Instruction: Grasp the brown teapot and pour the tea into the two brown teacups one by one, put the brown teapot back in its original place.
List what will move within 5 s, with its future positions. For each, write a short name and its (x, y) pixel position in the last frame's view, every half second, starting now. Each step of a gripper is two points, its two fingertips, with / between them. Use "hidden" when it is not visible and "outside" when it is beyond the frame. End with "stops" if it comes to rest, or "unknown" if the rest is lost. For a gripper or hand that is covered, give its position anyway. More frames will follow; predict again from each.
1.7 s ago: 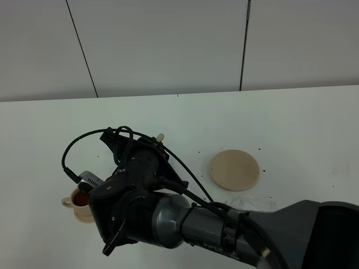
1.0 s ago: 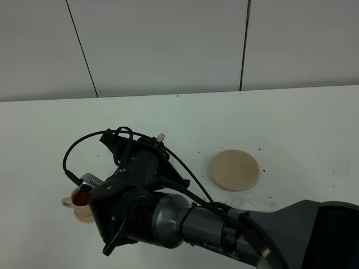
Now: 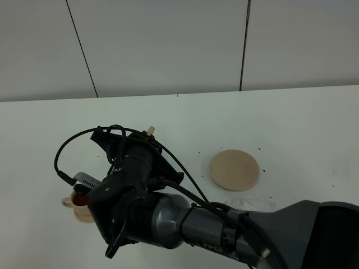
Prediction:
brown teapot: (139, 160) (138, 161) (137, 162) (136, 163) (135, 165) (136, 167) (136, 167) (134, 166) (134, 165) (134, 163) (133, 160)

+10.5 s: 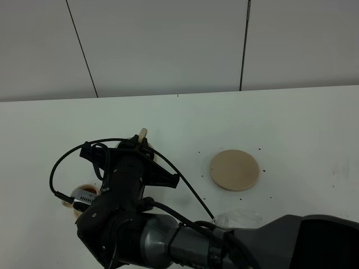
brown teapot: (136, 159) (135, 165) (135, 166) (134, 168) (134, 173) (138, 182) (141, 199) (140, 202) (137, 201) (131, 200) (126, 199)
black robot gripper: (137, 139)/(145, 142) (137, 144)/(145, 146) (137, 145)/(144, 147) (136, 146)/(144, 148) (138, 149)/(146, 153) (144, 156)/(152, 160) (151, 176)/(158, 181) (153, 186)/(159, 192) (153, 190)/(158, 194) (153, 195)/(156, 194) (153, 201)/(155, 195)

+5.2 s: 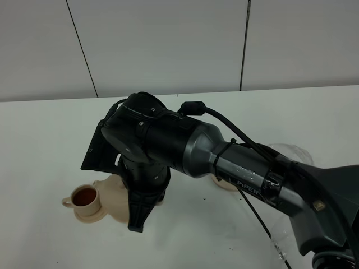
brown teapot: (124, 198) (122, 199) (150, 170) (200, 139) (223, 147) (237, 155) (235, 159) (234, 161) (234, 163) stops
black robot gripper: (153, 202)/(154, 195) (150, 204)/(153, 197) (175, 183)/(179, 176) (216, 156)/(223, 152) (239, 162)/(246, 157) (253, 169)/(260, 164) (250, 175)/(258, 170) (248, 178)/(258, 173) (245, 181)/(258, 174) (243, 183)/(259, 175) (265, 177)/(284, 170)

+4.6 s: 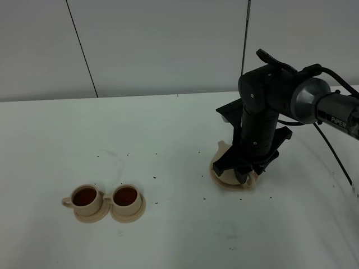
black robot gripper: (242, 183)/(259, 175) (268, 176)/(287, 170) (294, 168)/(315, 164) (320, 168)/(341, 165) (347, 193)/(356, 190) outside outside outside outside outside outside

